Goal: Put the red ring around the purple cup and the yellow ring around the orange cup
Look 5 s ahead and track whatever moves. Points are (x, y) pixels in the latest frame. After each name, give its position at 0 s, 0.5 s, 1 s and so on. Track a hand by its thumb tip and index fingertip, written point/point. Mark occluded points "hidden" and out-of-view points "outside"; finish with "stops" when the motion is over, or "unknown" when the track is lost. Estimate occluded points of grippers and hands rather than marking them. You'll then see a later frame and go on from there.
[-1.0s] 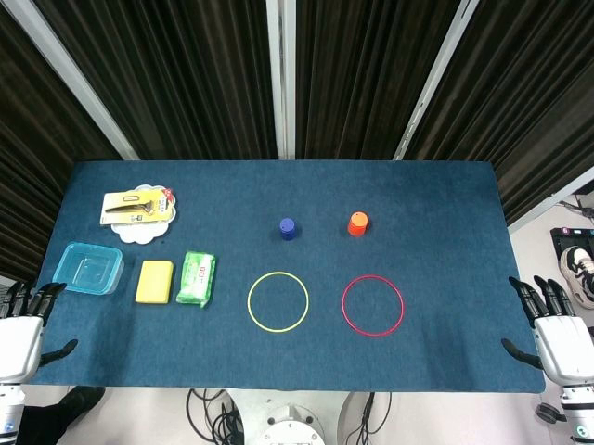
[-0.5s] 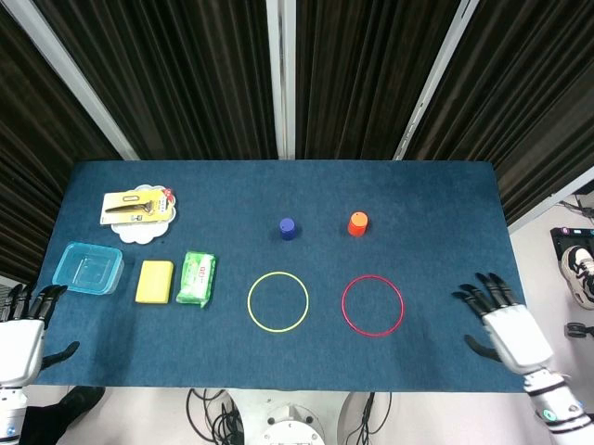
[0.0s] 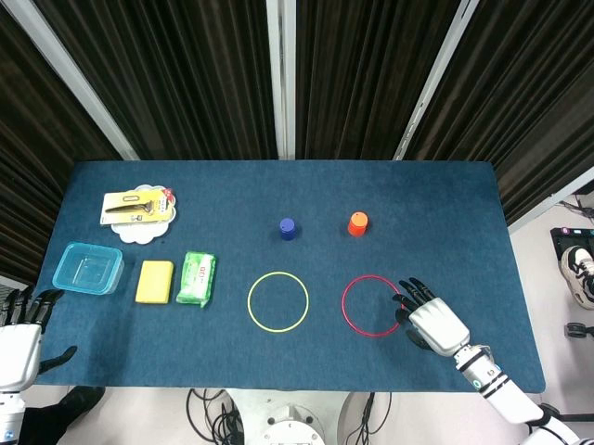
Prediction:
red ring: (372, 305) (372, 305) (374, 307) (368, 281) (321, 239) (296, 236) stops
yellow ring: (278, 301) (278, 301) (278, 301) (278, 301) (278, 301) (278, 301) (278, 301) (278, 301) (278, 302) (278, 304) (296, 290)
right robot hand: (407, 331)/(398, 318) (395, 329)/(389, 324) (394, 327)/(390, 323) (392, 304)/(388, 299) (345, 259)/(341, 254) (318, 252)/(313, 245) (326, 280)/(310, 260) (324, 312)/(309, 302) (308, 318)/(298, 314) (305, 319)/(296, 315) (322, 303)/(314, 298)

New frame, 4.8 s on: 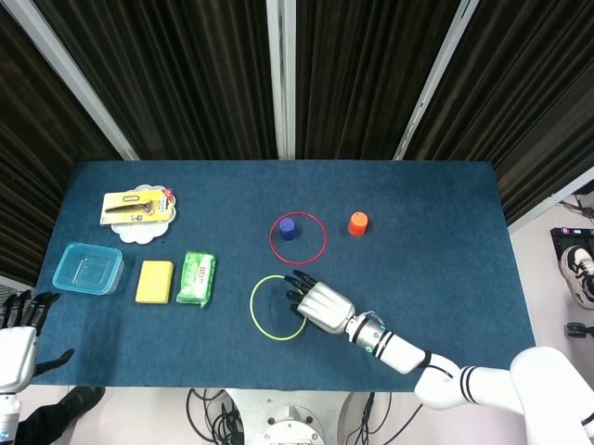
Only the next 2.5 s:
yellow ring: (278, 308) (321, 262) (356, 225) (363, 235) (341, 235) (341, 235)
left robot hand: (72, 350)/(58, 295) (78, 349)/(65, 293) (82, 348)/(70, 292) (81, 349)/(70, 293) (82, 345)/(71, 289) (86, 337)/(76, 282)
right robot hand: (305, 318)/(297, 313) (347, 280)/(340, 275) (381, 248)/(374, 243) (380, 247)/(373, 234) (390, 251)/(377, 222) (473, 286)/(471, 234)

